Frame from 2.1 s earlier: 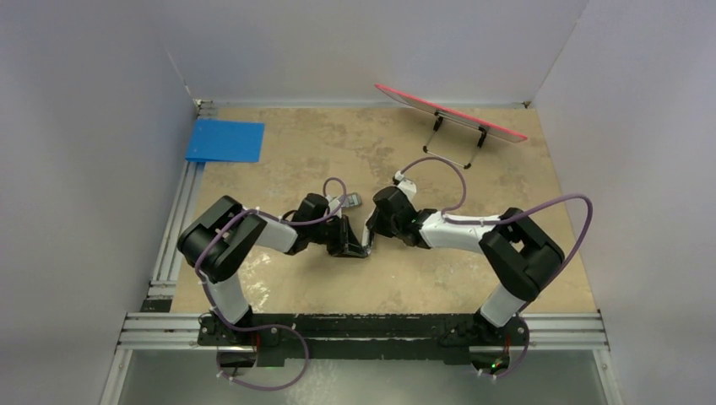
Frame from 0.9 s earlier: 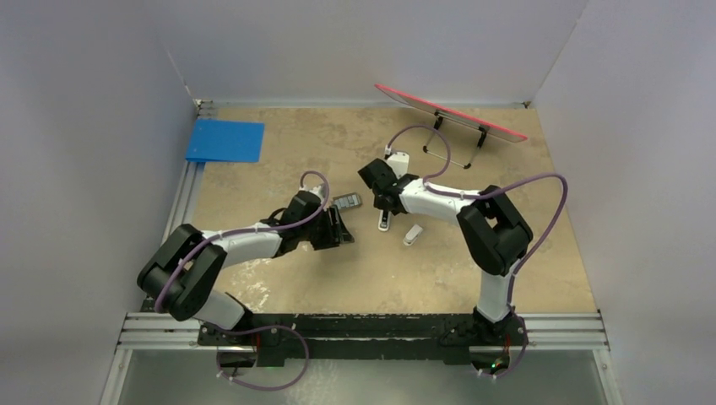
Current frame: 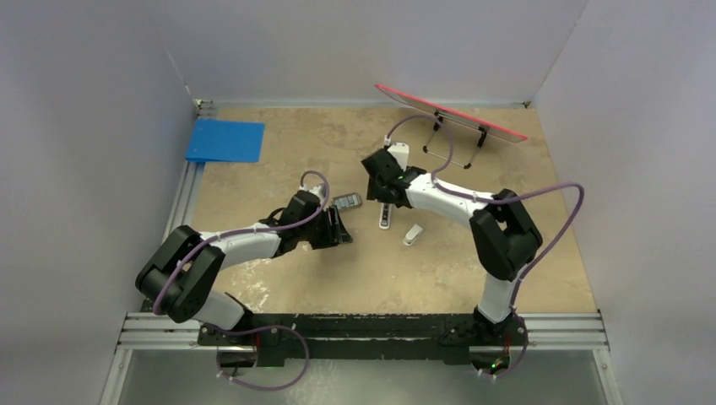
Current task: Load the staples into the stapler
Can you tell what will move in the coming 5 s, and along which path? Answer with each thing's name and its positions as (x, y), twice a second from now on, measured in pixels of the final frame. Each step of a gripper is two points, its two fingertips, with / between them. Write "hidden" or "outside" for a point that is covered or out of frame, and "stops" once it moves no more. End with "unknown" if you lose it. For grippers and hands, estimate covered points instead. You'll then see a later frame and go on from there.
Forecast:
small white stapler: (413, 235) (413, 235) (413, 235) (413, 235) hidden hidden hidden hidden (402, 238) (402, 238) (391, 241)
robot's left gripper: (338, 242)/(351, 239) (330, 231)/(347, 228) (316, 225)/(337, 222) (328, 234)/(347, 231) (339, 244)/(355, 242) (342, 246)/(357, 244) (344, 251)/(359, 249) (347, 251)/(361, 249) (348, 250)/(363, 247) (350, 250)/(364, 248) (357, 250)/(369, 248)
robot's right gripper: (376, 193)/(395, 195) (410, 206)/(436, 215) (408, 227)/(424, 235) (406, 235)/(413, 239) (398, 241)/(408, 242) (394, 241)/(409, 244) (397, 239)/(405, 242) (396, 238)/(408, 242) (398, 236)/(404, 238) (398, 236)/(404, 238) (385, 238)/(391, 240)

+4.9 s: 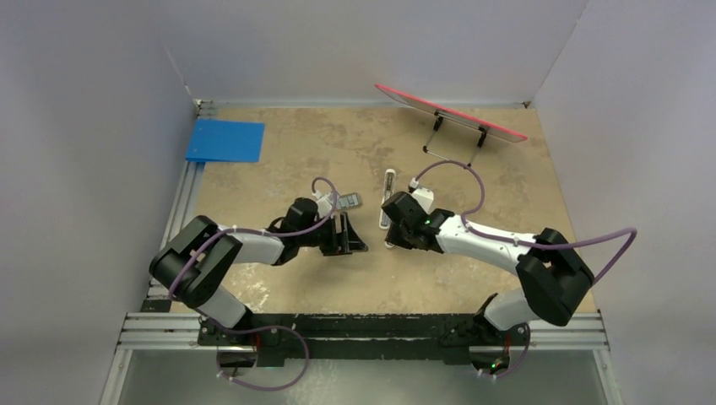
small white stapler: (394, 239) (384, 245) (383, 245) (383, 243) (384, 241) (387, 239) (390, 238) (390, 238) (391, 238) (398, 237) (409, 229)
robot's left gripper: (353, 250)/(367, 248) (369, 252)/(375, 250) (374, 254)/(377, 253) (378, 253)/(379, 252) (378, 251)/(379, 251) (379, 252)/(380, 252) (379, 254)/(380, 254) (379, 255)/(380, 254) (379, 255)/(380, 254) (368, 252)/(377, 250) (346, 198)/(362, 198)
robot's right gripper: (389, 237)/(395, 238) (381, 245)/(386, 247) (379, 246)/(384, 248) (385, 243)/(390, 245) (391, 237)/(396, 240) (399, 222)/(404, 225) (394, 218)/(405, 223) (387, 227)/(405, 235) (384, 236)/(396, 240) (392, 236)/(400, 239) (408, 227)/(416, 229)

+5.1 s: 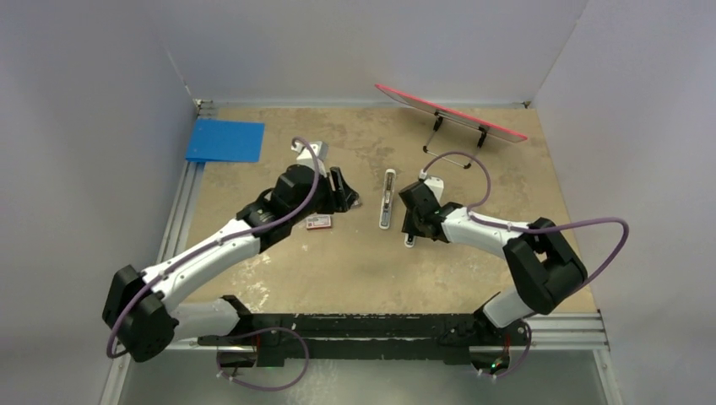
robot's left gripper: (340, 195)/(357, 195) (324, 197)/(342, 198) (315, 189)/(337, 190) (288, 189)/(311, 187) (286, 190)/(309, 188) (287, 191)/(309, 188) (287, 191)/(309, 188) (288, 191)/(309, 188) (290, 192)/(311, 189) stops
robot's right gripper: (408, 226)/(416, 228) (403, 221)/(422, 225) (396, 179)/(415, 181) (349, 169)/(360, 169) (337, 195)/(346, 193) (339, 203)/(348, 201) (341, 202)/(347, 201) (341, 201)/(345, 200) (351, 204)/(355, 204) (353, 243)/(358, 243) (351, 245)/(362, 245)

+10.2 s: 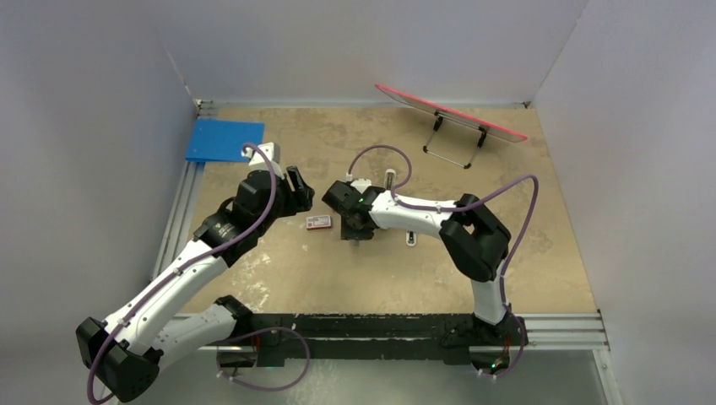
robot's right gripper: (350, 237)/(360, 237) (354, 238)/(362, 239) (357, 238)/(360, 238) (370, 209)/(373, 210) (388, 199)/(390, 199) (386, 200)/(388, 201) stops

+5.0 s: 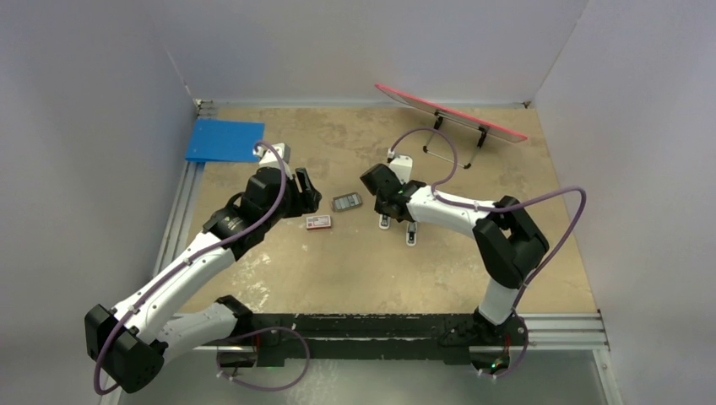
robot's right gripper: (386, 205)/(388, 205) (386, 206)/(389, 206) (386, 206)/(389, 207) (386, 206)/(389, 206) (385, 203)/(388, 203) (385, 207)/(388, 207) (385, 209)/(387, 209) (384, 209)/(388, 210) (382, 207)/(388, 208) (352, 188)/(358, 187) (346, 200)/(354, 198)

